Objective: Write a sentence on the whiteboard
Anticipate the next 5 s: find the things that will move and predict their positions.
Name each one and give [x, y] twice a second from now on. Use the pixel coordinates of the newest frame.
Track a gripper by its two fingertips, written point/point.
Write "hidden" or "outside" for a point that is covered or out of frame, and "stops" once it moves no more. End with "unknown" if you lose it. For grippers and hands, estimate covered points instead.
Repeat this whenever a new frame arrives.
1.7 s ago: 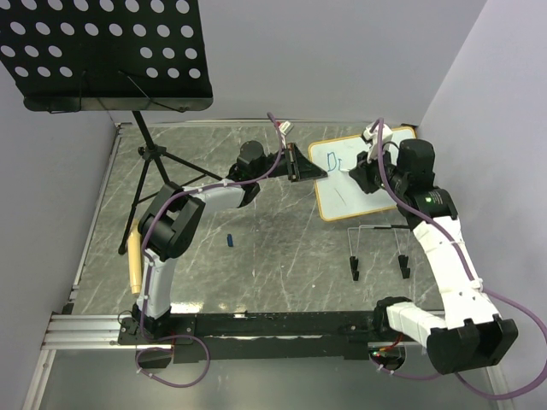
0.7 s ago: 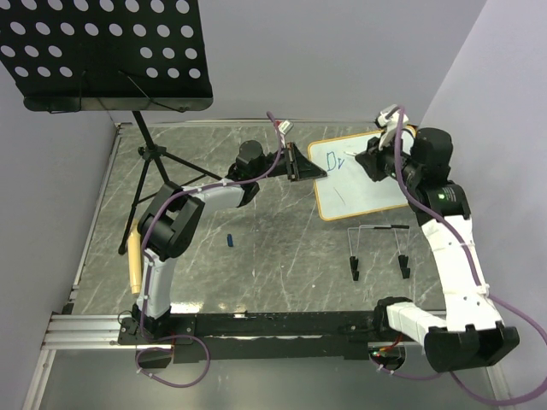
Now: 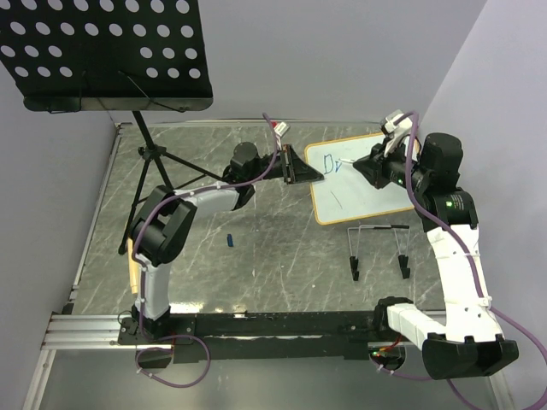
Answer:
white marker pen: [354, 162] [353, 163] [354, 163] [357, 162] [358, 162] [361, 160] [360, 155] [357, 162] [362, 164] [368, 159] [366, 156]
robot's right gripper: [355, 162]/[357, 161] [353, 165]/[355, 163] [353, 163]/[356, 161] [357, 161]/[359, 160] [358, 163]/[360, 161] [362, 160]/[364, 159] [359, 154]/[361, 152] [356, 163]/[358, 161] [365, 164]/[367, 163] [368, 159]/[371, 158] [367, 153]/[369, 152]

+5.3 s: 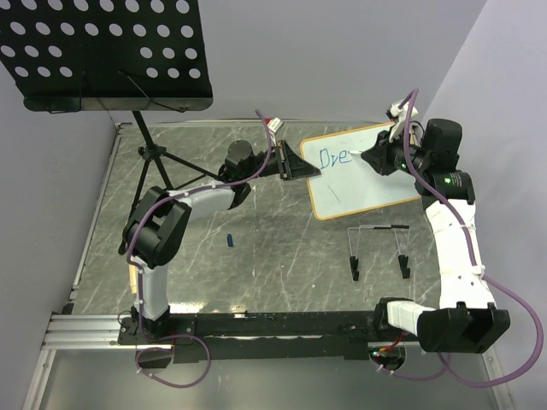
white marker pen: [364, 154] [363, 164] [367, 156] [368, 156] [374, 161] [375, 159] stops
robot's right gripper: [363, 154]/[365, 153] [363, 164]/[365, 163] [367, 157]/[369, 155] [367, 153]/[369, 152] [373, 163]/[375, 162] [373, 156]/[376, 155] stops

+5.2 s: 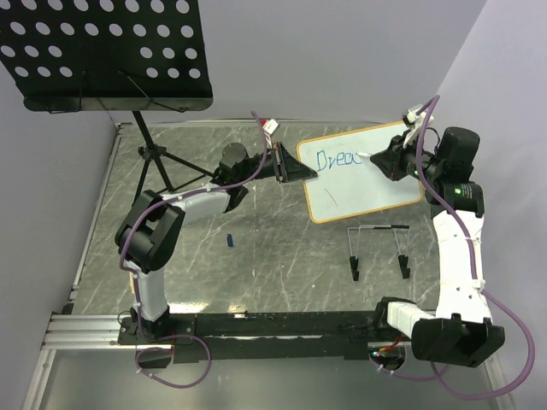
white marker pen: [372, 156] [372, 162] [373, 159] [376, 155] [375, 161] [377, 152] [382, 156] [385, 155] [390, 148] stops
robot's right gripper: [372, 156]/[375, 155] [372, 164]/[374, 163] [373, 156]/[376, 155] [376, 155]/[378, 154] [375, 163]/[377, 162] [377, 150]/[380, 149] [381, 157]/[383, 156] [380, 161]/[383, 160] [390, 148]/[393, 147] [391, 148]/[394, 147] [387, 150]/[389, 150]

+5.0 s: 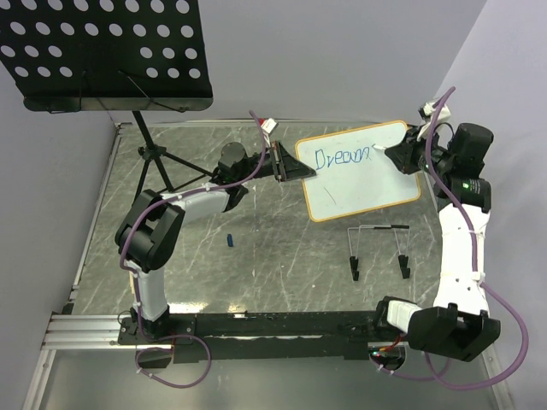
yellow-framed whiteboard: [357, 171] [357, 173] [356, 173] [358, 171] [359, 170] [359, 170] [358, 171] [358, 171] [355, 170] [350, 169] [345, 167]
white marker pen: [388, 149] [390, 158] [389, 166] [379, 168] [370, 172] [366, 176] [364, 178] [363, 178] [371, 173] [381, 166] [387, 158]
robot's left gripper: [315, 172]/[315, 172] [315, 173]/[315, 173] [315, 173]/[315, 173] [315, 172]/[315, 172] [315, 172]/[315, 171] [315, 172]/[315, 172] [314, 173]/[314, 173] [314, 173]/[314, 173] [314, 172]/[314, 172] [310, 174]/[310, 173] [299, 171]/[299, 171]
robot's right gripper: [387, 150]/[389, 149] [389, 158]/[392, 157] [388, 166]/[390, 165] [387, 156]/[389, 155] [369, 173]/[371, 171] [366, 176]/[368, 174] [365, 178]/[366, 176] [364, 178]/[366, 177] [361, 180]/[363, 179] [376, 170]/[378, 169] [389, 159]/[391, 158]

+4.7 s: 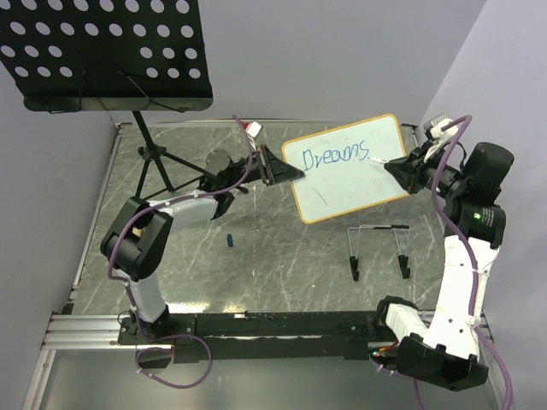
yellow-framed whiteboard: [347, 169] [344, 166] [345, 165] [349, 165] [351, 164] [347, 160] stops
white marker pen: [385, 162] [386, 155] [357, 169] [338, 177] [334, 177] [336, 183] [338, 182] [338, 173] [337, 171] [337, 176] [337, 180]
robot's right gripper: [386, 163]/[389, 162] [389, 152]/[391, 151] [372, 145]/[374, 143] [332, 180]/[333, 177] [333, 177]/[335, 175] [334, 179]/[336, 177] [337, 189]/[339, 187] [338, 168]/[340, 166] [336, 172]/[337, 170] [336, 176]/[338, 174] [336, 180]/[337, 178]

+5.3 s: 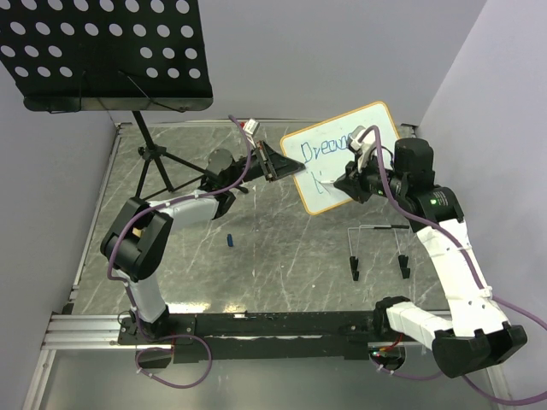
white marker pen: [337, 182] [339, 184] [341, 190] [344, 181] [350, 173] [349, 176] [346, 178] [346, 183] [348, 176] [350, 183] [344, 193]
robot's right gripper: [336, 182]/[337, 180] [340, 180]/[341, 179] [340, 191]/[341, 189] [343, 177]/[345, 175] [350, 176]/[352, 174] [348, 176]/[350, 174] [343, 178]/[344, 176] [345, 185]/[347, 183] [347, 174]/[349, 172] [350, 184]/[352, 182] [343, 192]/[345, 191]

